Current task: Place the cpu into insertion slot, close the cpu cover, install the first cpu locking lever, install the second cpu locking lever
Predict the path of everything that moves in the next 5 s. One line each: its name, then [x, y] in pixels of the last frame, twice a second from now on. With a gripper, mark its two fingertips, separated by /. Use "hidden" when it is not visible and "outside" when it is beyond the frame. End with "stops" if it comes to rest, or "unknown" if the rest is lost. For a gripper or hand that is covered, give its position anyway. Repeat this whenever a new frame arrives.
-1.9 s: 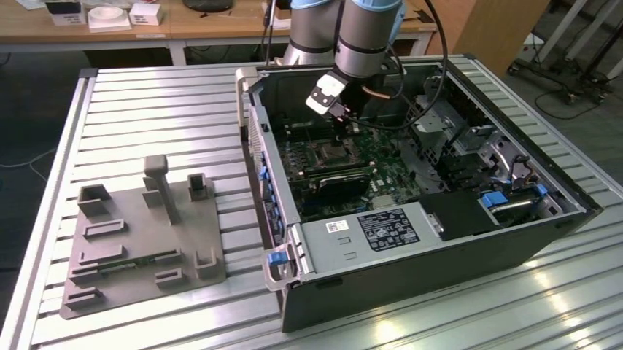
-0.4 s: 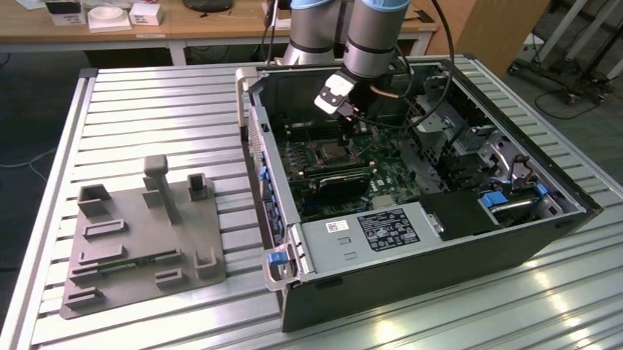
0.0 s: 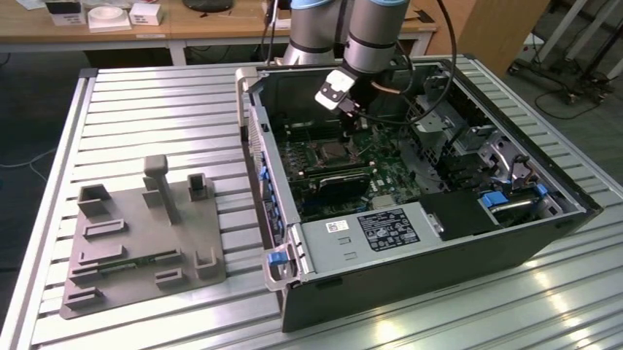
gripper: [344, 143]/[344, 143] [344, 142]/[344, 142] [345, 141]/[344, 141] [345, 141]/[344, 141] [345, 141]/[345, 141] [349, 141]/[349, 141] [350, 138]/[350, 138] [352, 135]/[352, 135] [356, 134]/[356, 134] [361, 134]/[361, 134] [362, 132]/[362, 132]

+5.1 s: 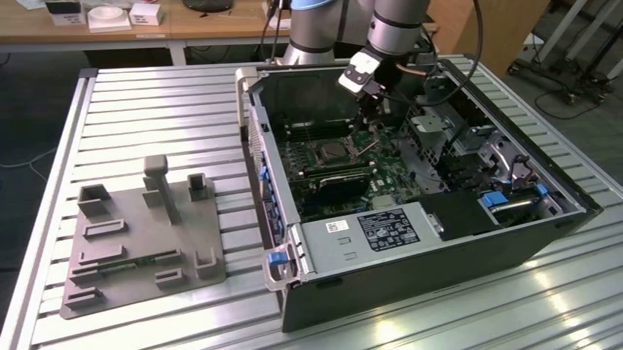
gripper: [362, 132]/[362, 132] [364, 131]/[364, 131] [366, 131]/[366, 130] [366, 130]/[366, 130] [366, 130]/[366, 130] [366, 130]/[366, 130] [367, 129]/[367, 129] [369, 129]/[369, 129] [373, 128]/[372, 128] [377, 128]/[377, 127] [380, 127]/[380, 127]

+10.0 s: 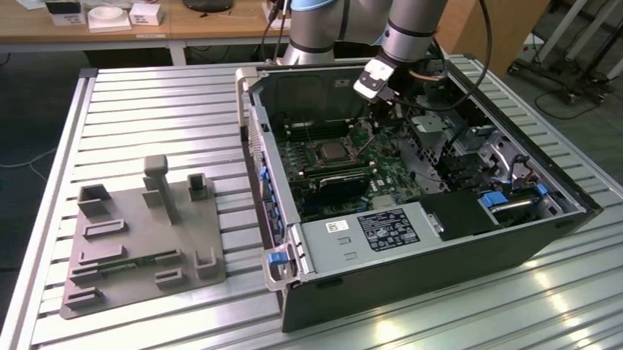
metal cpu socket cover: [361, 137] [360, 136] [359, 136] [357, 135] [356, 134] [353, 134] [351, 134] [349, 134] [346, 135] [344, 136] [341, 138]
gripper: [372, 135]/[372, 134] [371, 135]/[371, 135] [368, 135]/[368, 135] [366, 135]/[366, 135] [363, 136]/[363, 136] [360, 136]/[360, 136] [357, 137]/[357, 136] [354, 137]/[354, 137] [351, 138]/[351, 138] [346, 140]/[346, 140] [340, 142]/[340, 142]

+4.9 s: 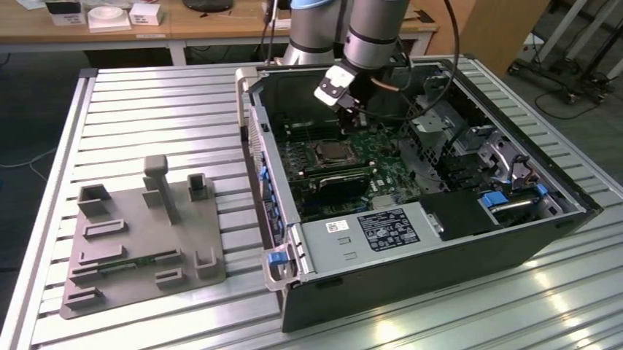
metal cpu socket cover: [342, 137] [338, 140] [336, 143] [334, 146] [334, 149] stops
gripper: [341, 142]/[341, 141] [333, 144]/[333, 144] [325, 146]/[325, 146] stops

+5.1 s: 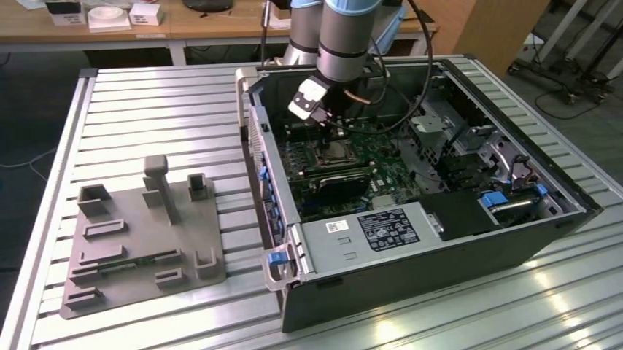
gripper: [325, 150]/[325, 150] [329, 149]/[329, 149] [332, 149]/[332, 149] [333, 149]/[333, 149] [334, 149]/[334, 149] [334, 149]/[334, 149] [334, 149]/[334, 149] [334, 149]/[333, 149] [334, 147]/[334, 147] [335, 144]/[335, 144] [335, 141]/[335, 141]

